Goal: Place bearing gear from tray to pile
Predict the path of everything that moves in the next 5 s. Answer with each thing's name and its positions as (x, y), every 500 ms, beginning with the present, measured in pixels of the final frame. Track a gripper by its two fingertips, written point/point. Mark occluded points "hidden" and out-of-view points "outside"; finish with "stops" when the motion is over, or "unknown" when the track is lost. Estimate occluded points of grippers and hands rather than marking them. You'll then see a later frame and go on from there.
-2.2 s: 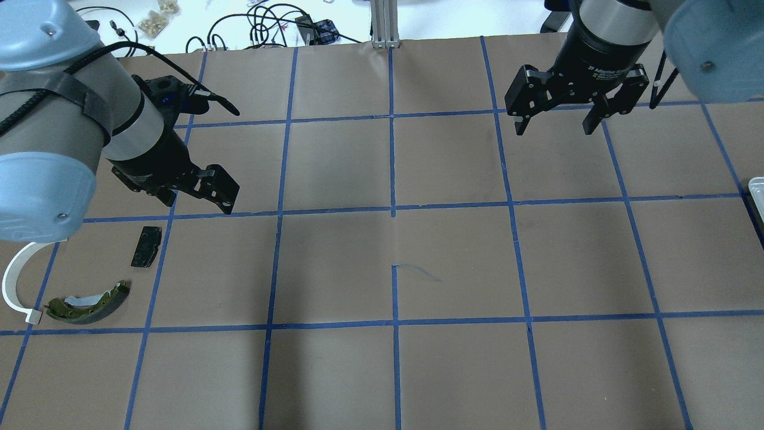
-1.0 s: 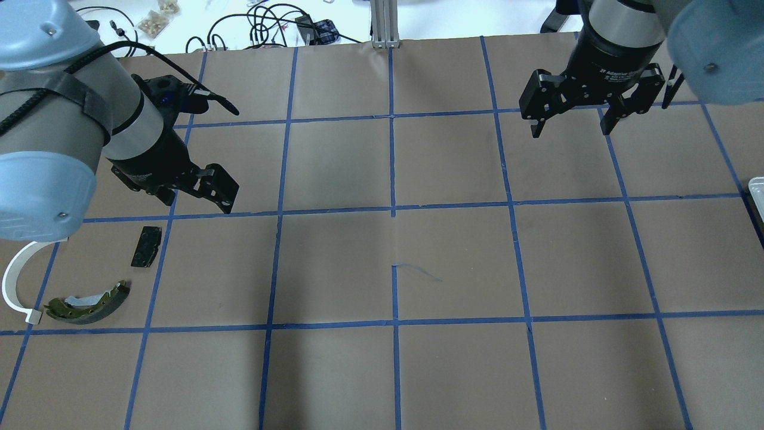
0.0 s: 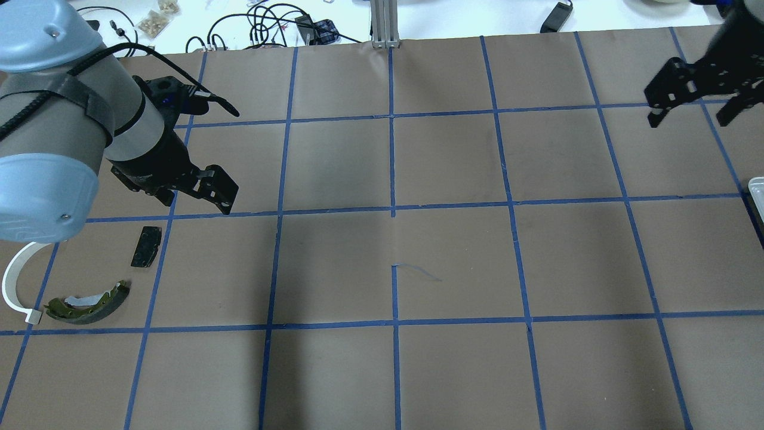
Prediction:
robot's right gripper: (660, 121)/(726, 119) outside outside outside outside outside outside outside outside outside (654, 164)/(667, 164)

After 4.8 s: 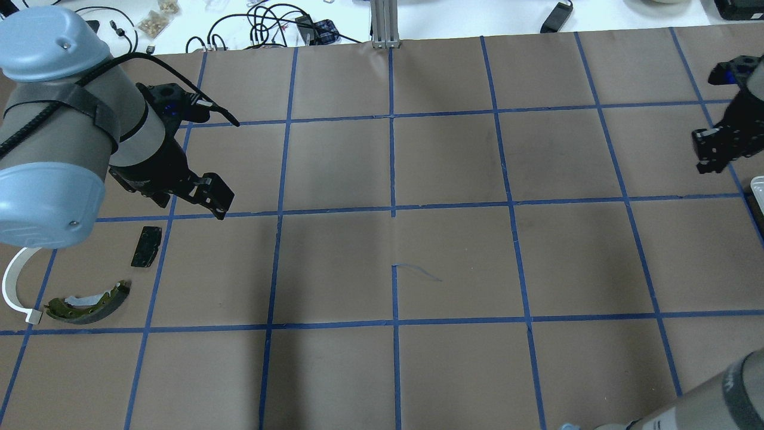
robot's left gripper: (170, 204)/(222, 214) (170, 203)/(222, 214) (170, 204)/(222, 215) (169, 204)/(221, 215) (170, 204)/(221, 215) (183, 220)/(233, 230) (236, 227)/(284, 230) (288, 245)/(334, 251) (321, 244)/(363, 252) (338, 249)/(376, 259) (346, 248)/(375, 256)
robot's right gripper: (711, 167)/(724, 167) (562, 181)/(575, 181) (442, 215)/(454, 215) (373, 251)/(385, 252) (376, 232)/(404, 231) (465, 178)/(514, 181) (623, 167)/(678, 164) (752, 195)/outside outside outside outside

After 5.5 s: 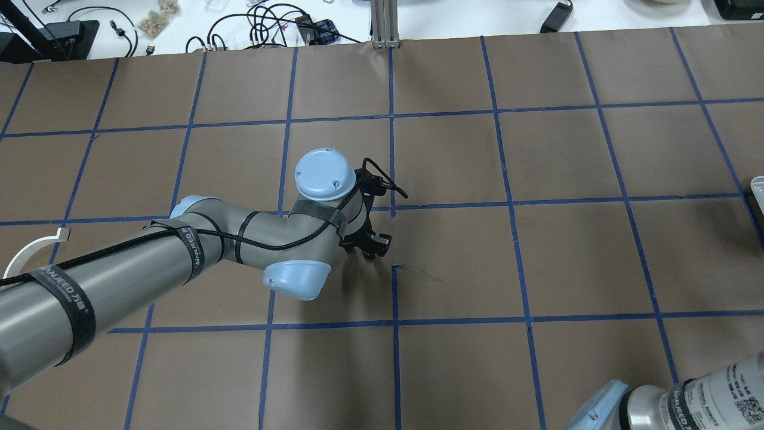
small black bearing gear: (369, 252) hidden hidden hidden hidden hidden hidden hidden (111, 257) stops
small black bearing gear: hidden hidden hidden hidden hidden (444, 220) (373, 245) (358, 254) stops
robot's left gripper: (349, 248)/(375, 255) (355, 250)/(365, 252) (299, 215)/(309, 217) (169, 196)/(179, 199) (94, 218)/(104, 221) (97, 242)/(106, 245) (106, 253)/(115, 255) (100, 250)/(116, 254) (84, 215)/(122, 226) (126, 177)/(167, 186) (235, 180)/(279, 185)
robot's right gripper: outside outside outside (763, 213)/outside (590, 195)/(603, 195) (446, 221)/(458, 222) (373, 248)/(384, 249) (362, 241)/(386, 242) (439, 158)/(488, 158) (523, 91)/(586, 88) (527, 111)/(591, 108)

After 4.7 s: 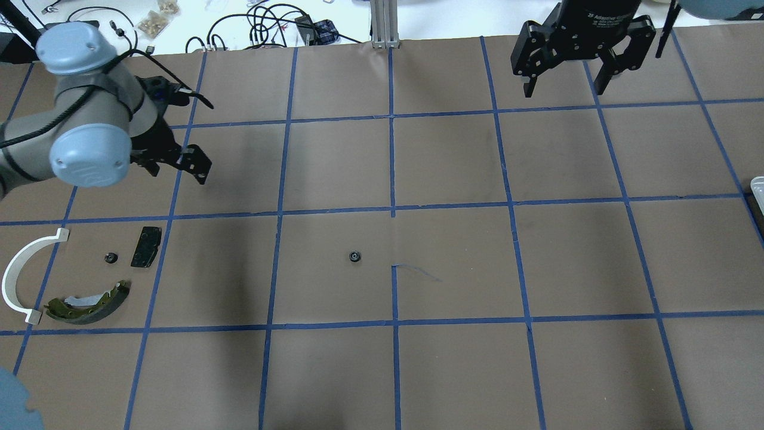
robot's left gripper: (158, 174)/(200, 181) (273, 190)/(317, 195) (320, 227)/(365, 229) (323, 250)/(366, 253) (331, 260)/(373, 262) (344, 264)/(369, 265) (350, 262)/(366, 262) (343, 237)/(353, 237) (266, 188)/(276, 188) (155, 187)/(165, 188) (85, 220)/(94, 221)
robot's right gripper: (530, 94)/(595, 91) (524, 121)/(587, 118) (518, 134)/(578, 124) stops

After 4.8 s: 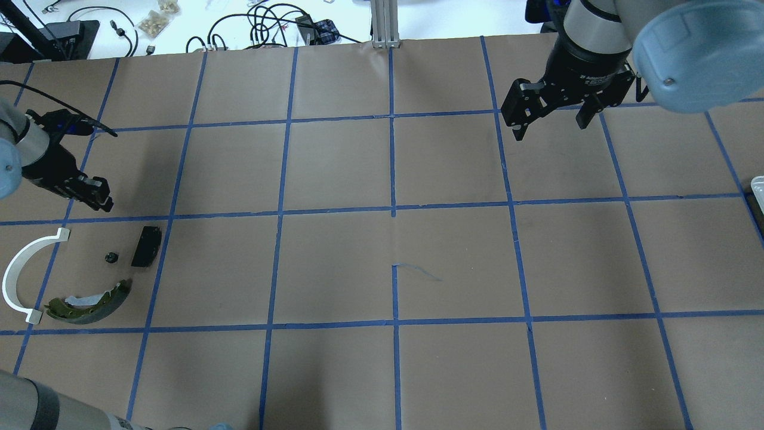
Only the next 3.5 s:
robot's left gripper: (103, 207)/(112, 208) (78, 243)/(87, 244) (87, 256)/(95, 257) (89, 260)/(97, 260) (78, 259)/(101, 261) (62, 223)/(99, 227) (78, 153)/(122, 157) (155, 130)/(205, 133)

